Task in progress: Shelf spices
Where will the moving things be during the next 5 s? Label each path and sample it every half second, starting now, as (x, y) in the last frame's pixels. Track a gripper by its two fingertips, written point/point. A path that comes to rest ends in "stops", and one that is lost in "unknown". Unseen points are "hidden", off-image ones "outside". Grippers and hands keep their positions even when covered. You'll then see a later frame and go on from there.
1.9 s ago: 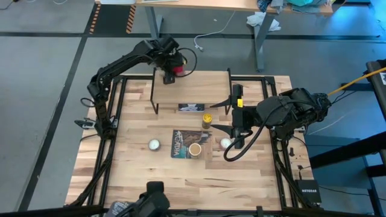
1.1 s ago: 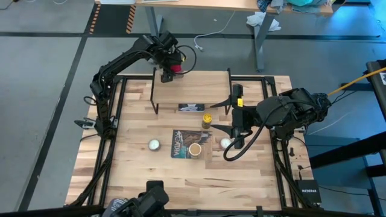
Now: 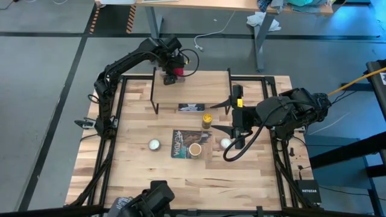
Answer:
robot's left gripper: (176, 72)/(176, 79) (176, 70)/(176, 78) (176, 70)/(177, 78) (176, 66)/(177, 76) (179, 69)/(179, 80) (184, 80)/(184, 81) (181, 80)/(181, 80) (179, 78)/(179, 78) (179, 79)/(179, 80) (177, 80)/(178, 84) (173, 104)/(174, 115)
robot's right gripper: (211, 126)/(210, 108) (211, 125)/(210, 108) (211, 125)/(210, 108) (211, 125)/(210, 108) (211, 125)/(210, 108) (211, 125)/(210, 108) (211, 126)/(210, 108) (211, 126)/(210, 108) (211, 126)/(210, 108) (212, 126)/(212, 109) (215, 133)/(213, 117)

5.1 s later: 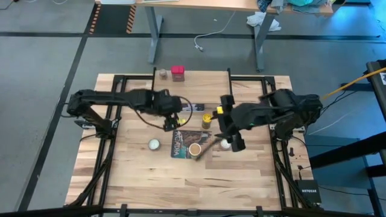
robot's left gripper: (174, 106)/(176, 117) (177, 116)/(181, 126) (169, 120)/(172, 131) (165, 119)/(167, 129) stops
robot's right gripper: (214, 134)/(211, 119) (208, 125)/(207, 112) (204, 124)/(204, 112) (206, 127)/(206, 116) (206, 123)/(208, 113) (206, 123)/(208, 112) (204, 124)/(206, 113) (204, 126)/(206, 115) (204, 125)/(207, 116) (204, 126)/(207, 118) (203, 128)/(206, 120)

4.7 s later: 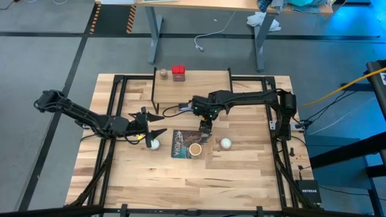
yellow-lidded spice jar: hidden hidden hidden (193, 116) (194, 107) (196, 91) (198, 75) (198, 74) (197, 75) stops
robot's right gripper: (203, 127)/(206, 119) (203, 128)/(206, 120) (200, 126)/(203, 118) (196, 125)/(198, 116) (194, 100)/(197, 90) (201, 75)/(205, 68) (197, 74)/(201, 66) (198, 75)/(202, 67) (197, 76)/(201, 68) (196, 77)/(200, 69) (193, 76)/(197, 67)

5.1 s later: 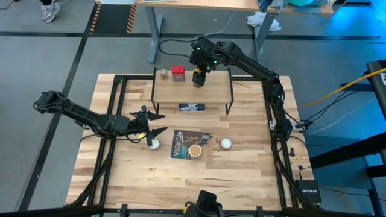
robot's right gripper: (193, 76)/(197, 67) (193, 76)/(197, 67) (189, 78)/(192, 68) (193, 70)/(195, 65) (196, 69)/(196, 69) (197, 74)/(197, 74) (193, 71)/(193, 71) (193, 70)/(193, 70) (196, 70)/(196, 70) (193, 67)/(193, 67) (195, 77)/(195, 77)

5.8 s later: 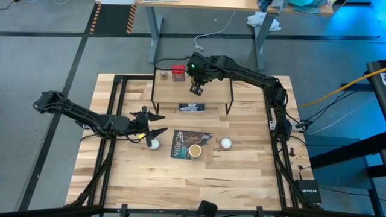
robot's left gripper: (165, 118)/(167, 128) (165, 118)/(167, 128) (165, 118)/(167, 128) (165, 118)/(167, 129) (165, 118)/(168, 128) (175, 124)/(177, 135) (187, 132)/(187, 144) (189, 147)/(187, 159) (189, 142)/(190, 154) (193, 142)/(193, 158) (197, 145)/(197, 160)
robot's right gripper: (197, 78)/(197, 78) (198, 77)/(198, 77) (199, 75)/(199, 75) (192, 87)/(192, 87) (184, 95)/(184, 95) (228, 106)/(228, 106) (244, 112)/(244, 111) (245, 119)/(245, 118) stops

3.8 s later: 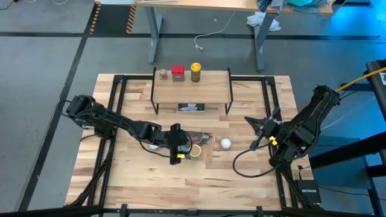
round tan-topped canister: (195, 152) (195, 152) (195, 152) (195, 152) (197, 151) (206, 142) (211, 116) (215, 89) (220, 74) stops
robot's left gripper: (189, 141)/(189, 153) (191, 142)/(192, 157) (197, 146)/(196, 162) (198, 143)/(198, 157) (202, 147)/(202, 158) (211, 139)/(211, 150) (215, 91)/(220, 101) (214, 74)/(219, 83) (219, 70)/(224, 79) stops

